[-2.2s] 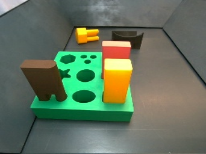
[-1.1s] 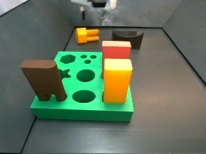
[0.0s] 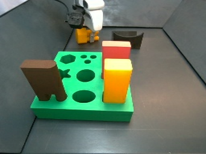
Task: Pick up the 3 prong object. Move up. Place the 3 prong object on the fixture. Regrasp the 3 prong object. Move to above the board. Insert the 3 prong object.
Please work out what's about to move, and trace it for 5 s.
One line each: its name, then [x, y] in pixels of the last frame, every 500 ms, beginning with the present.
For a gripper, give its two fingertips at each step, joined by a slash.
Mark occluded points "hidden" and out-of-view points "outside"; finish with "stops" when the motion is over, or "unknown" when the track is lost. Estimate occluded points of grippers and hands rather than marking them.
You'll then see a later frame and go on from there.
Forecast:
orange three-prong object: [86, 35] [86, 35] [85, 36] [84, 36] [84, 32] [83, 22] [84, 13] [85, 7] [87, 0] [99, 2] [114, 4]
gripper: [92, 41]/[84, 35] [91, 44]/[85, 36] [90, 41]/[87, 38] [91, 42]/[88, 39] [90, 39]/[87, 36] [90, 29]/[86, 26] [89, 17]/[86, 15] [88, 2]/[84, 0] [97, 3]/[90, 1] [108, 4]/[99, 3] [120, 5]/[109, 5]

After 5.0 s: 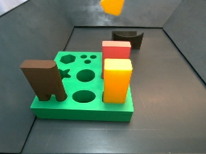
orange three-prong object: [114, 4] [124, 2] [132, 1] [132, 7] [131, 12] [131, 21] [129, 29] stops
gripper: [120, 5]/[109, 5] [128, 4]/[118, 5] [136, 4]/[126, 5] [137, 4]/[126, 5] [135, 13]/[125, 13] [133, 32]/[124, 31] [132, 37]/[124, 37] [139, 34]/[120, 33] [142, 18]/[122, 18] [147, 6]/[124, 4] [148, 2]/outside

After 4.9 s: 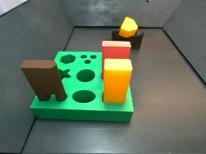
orange three-prong object: [128, 30] [128, 30] [128, 30] [128, 30] [128, 30] [128, 30] [128, 30] [128, 30] [127, 28] [127, 22] hidden
gripper: [148, 2]/outside [147, 2]/outside [146, 1]/outside outside outside outside [138, 15]/[118, 15] [136, 28]/[117, 28] [132, 35]/[121, 34] [132, 22]/[123, 22] [134, 5]/[124, 4]

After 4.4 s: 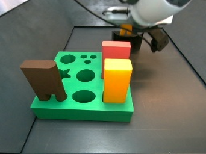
orange three-prong object: [127, 22] hidden hidden hidden hidden hidden hidden hidden [82, 1] [73, 3] [73, 12]
gripper: [132, 26]/[123, 26] [134, 9]/[124, 9] outside outside outside outside outside outside outside [82, 2]/[65, 0] [84, 19]/[69, 18]

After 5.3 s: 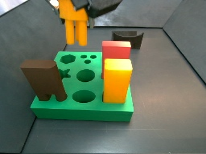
orange three-prong object: [74, 19] [75, 25] [75, 31] [75, 35] [77, 38] [80, 38] [88, 35] [86, 37] [88, 42] stops
gripper: [86, 26]/[72, 24] [85, 37]/[72, 35] [85, 39]/[72, 37] [85, 44]/[74, 41] [86, 48]/[76, 44] [89, 47]/[81, 42] [94, 44]/[88, 38] [89, 47]/[85, 40] [89, 51]/[86, 44] stops

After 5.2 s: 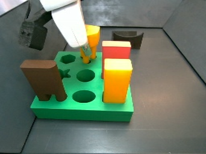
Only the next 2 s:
gripper: [89, 51]/[87, 45] [87, 51]/[85, 45] [91, 52]/[89, 46] [90, 53]/[89, 47] [87, 58]/[88, 51]

